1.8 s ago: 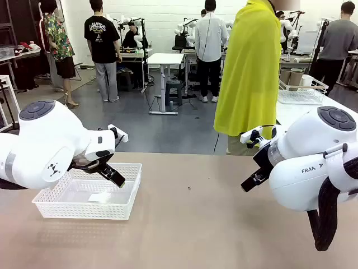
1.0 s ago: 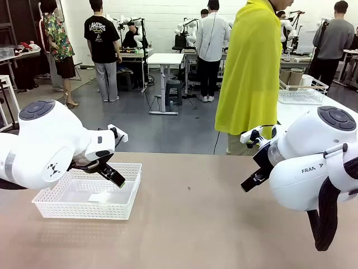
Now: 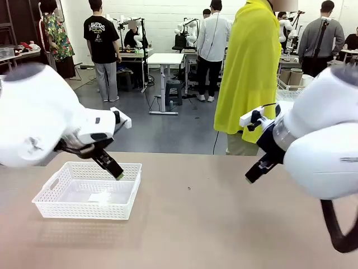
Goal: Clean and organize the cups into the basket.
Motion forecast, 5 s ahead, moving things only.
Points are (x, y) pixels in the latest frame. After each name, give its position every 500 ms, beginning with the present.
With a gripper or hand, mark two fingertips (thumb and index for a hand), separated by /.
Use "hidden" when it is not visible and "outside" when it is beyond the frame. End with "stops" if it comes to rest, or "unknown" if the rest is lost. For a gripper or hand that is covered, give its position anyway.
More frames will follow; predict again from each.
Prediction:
brown cup: (295, 80) (295, 80) (295, 79) (297, 76) (304, 61) (307, 57) (306, 59) (303, 59) (303, 57) hidden hidden
blue cloth: hidden hidden hidden (329, 115) (328, 90) (323, 71) (314, 74) (311, 75) (309, 74) (309, 77) (308, 73)
hand on the right: outside outside outside (327, 108)/(329, 114) (328, 70)/(333, 75) (316, 52)/(325, 57) (309, 52)/(315, 57) (307, 52)/(312, 56) (309, 50)/(315, 53) (307, 50)/(310, 53) (301, 48)/(304, 54)
hand on the left: outside outside outside (298, 71)/(302, 73) (302, 59)/(307, 58) outside outside (294, 54)/(299, 52) outside outside outside
robot's left gripper: (119, 177)/(102, 161) (93, 159)/(76, 139) (95, 163)/(78, 144) (60, 125)/(51, 135) (12, 113)/(9, 139) outside outside stops
robot's right gripper: (271, 165)/(250, 181) (301, 170)/(277, 193) (297, 171)/(273, 188) (332, 166)/(321, 153) outside outside outside outside stops

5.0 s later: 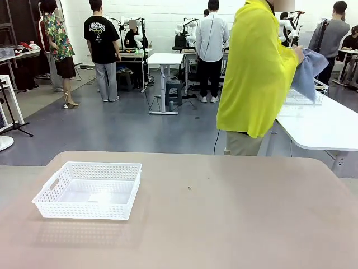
brown cup: hidden (292, 56) (302, 75) (311, 95) (314, 123) (279, 165) (258, 190) stops
blue cloth: (308, 73) (302, 74) (300, 80) (299, 85) (299, 87) (298, 96) (295, 95) (283, 89) (273, 89) (276, 89) (284, 90)
hand on the right: (301, 48)/(304, 54) (318, 49)/(322, 54) (319, 68)/(322, 74) (319, 87)/(323, 94) (310, 113)/(317, 120) (279, 149)/(270, 161) (282, 147)/(274, 159) (292, 99)/(294, 106) (279, 75)/(281, 80) (287, 73)/(290, 78) (296, 72)/(300, 77)
hand on the left: outside outside outside outside (304, 62)/(310, 71) (306, 64)/(312, 74) (305, 64)/(309, 73) (291, 63)/(292, 69) (280, 63)/(281, 68) (284, 62)/(286, 67) (294, 63)/(296, 68)
robot's left gripper: outside outside outside outside outside outside outside outside outside (33, 131)/(5, 136) (42, 166)/(14, 169)

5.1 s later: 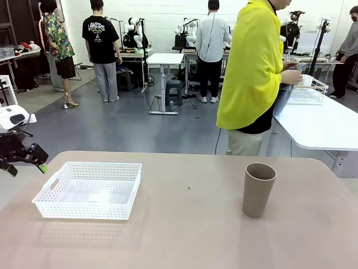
blue cloth: (286, 91) (284, 96) (290, 88) (293, 88) (293, 88) (295, 85) (302, 73) (304, 69) stops
hand on the right: (298, 72)/(302, 77) (299, 71)/(305, 77) (296, 65)/(302, 73) (300, 68)/(303, 75) (301, 70)/(304, 76) (300, 68)/(304, 73) (295, 59)/(302, 64) stops
hand on the left: (296, 63)/(298, 68) (296, 68)/(299, 72) outside (296, 64)/(299, 67) outside (292, 57)/(299, 59) (291, 55)/(297, 54) stops
robot's left gripper: (43, 170)/(16, 173) (43, 170)/(16, 173) (43, 169)/(16, 172) (43, 169)/(16, 172) (44, 174)/(16, 177) (48, 187)/(18, 188) (49, 191)/(19, 192) (49, 190)/(19, 191) (49, 190)/(19, 191) (49, 193)/(18, 195) (53, 196)/(22, 199)
robot's right gripper: outside outside (315, 172)/(321, 191) (310, 175)/(316, 194) (309, 174)/(315, 194) (291, 181)/(297, 200) (273, 182)/(278, 198) (269, 183)/(273, 198) (269, 183)/(273, 198) (264, 188)/(270, 203) (254, 188)/(261, 204)

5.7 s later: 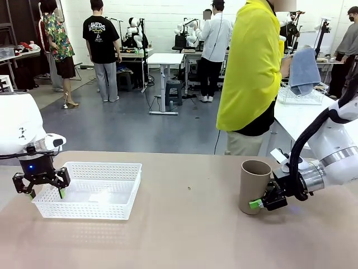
white plastic basket: (90, 191) (91, 189) (91, 188) (102, 188) (128, 190) (151, 193) (163, 195) (173, 195) stops
brown cup: (254, 187) (254, 186) (255, 185) (259, 165) (270, 116) (279, 78) (282, 78) (281, 78) (277, 83) (253, 116) (237, 142)
hand on the left: (291, 55)/(298, 52) (292, 55)/(299, 50) (292, 55)/(301, 47) (292, 54)/(302, 46) outside outside outside outside outside outside outside
robot's left gripper: (56, 198)/(40, 200) (56, 199)/(43, 201) (50, 199)/(48, 199) (55, 200)/(53, 200) (83, 201)/(81, 201) (108, 199)/(106, 199) (121, 202)/(120, 202) (133, 201)/(131, 201) stops
robot's right gripper: (244, 197)/(246, 203) (244, 199)/(244, 201) (244, 196)/(247, 204) (248, 173)/(252, 187) (258, 108)/(257, 122) (273, 90)/(269, 101) (272, 90)/(267, 101) (271, 90)/(267, 101) (271, 90)/(267, 101) (245, 128)/(245, 143) (247, 153)/(247, 166)

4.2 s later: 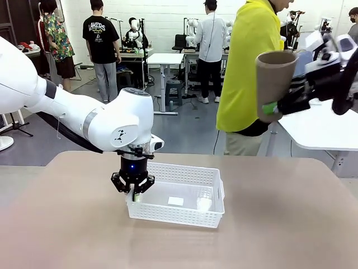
brown cup: (275, 85) (239, 136) (235, 146) (224, 154) (212, 161) (202, 169) (198, 178) (195, 187) (193, 195) (194, 200) (194, 201)
robot's right gripper: (265, 99)/(262, 111) (247, 143)/(247, 157) (245, 153)/(246, 166) (246, 152)/(247, 165) (214, 166)/(217, 181) (208, 178)/(209, 191) (201, 188)/(203, 202) (197, 198)/(201, 210) (201, 201)/(203, 213) (204, 199)/(205, 213) (202, 195)/(203, 209)

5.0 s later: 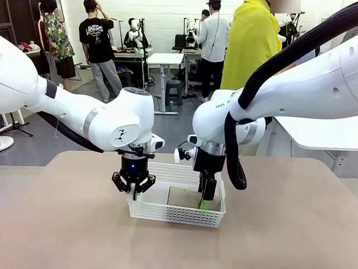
brown cup: hidden hidden hidden (288, 61) (290, 66) (291, 94) (281, 144) (271, 194) stops
blue cloth: (305, 71) (307, 76) (305, 75) (302, 78) (300, 88) (300, 94) (300, 97) (300, 99) (300, 92) (286, 88) (282, 89)
hand on the right: outside outside outside (306, 50)/(311, 54) (305, 56)/(312, 62) (300, 83)/(305, 89) (293, 128)/(282, 134) (287, 172)/(260, 179) (315, 101)/(314, 108) (297, 72)/(301, 79) (290, 72)/(293, 79)
hand on the left: outside outside outside outside outside (296, 65)/(301, 75) (302, 68)/(307, 78) (308, 71)/(313, 81) (304, 66)/(309, 75) (291, 65)/(294, 70) (286, 65)/(290, 71)
robot's right gripper: (202, 195)/(203, 209) (219, 161)/(220, 176) (283, 165)/(293, 182) (325, 173)/(338, 192) (348, 179)/outside (342, 179)/(354, 200) (343, 179)/(355, 200) (343, 179)/(355, 200) (342, 179)/(354, 200) (316, 187)/(324, 207) (292, 187)/(298, 206)

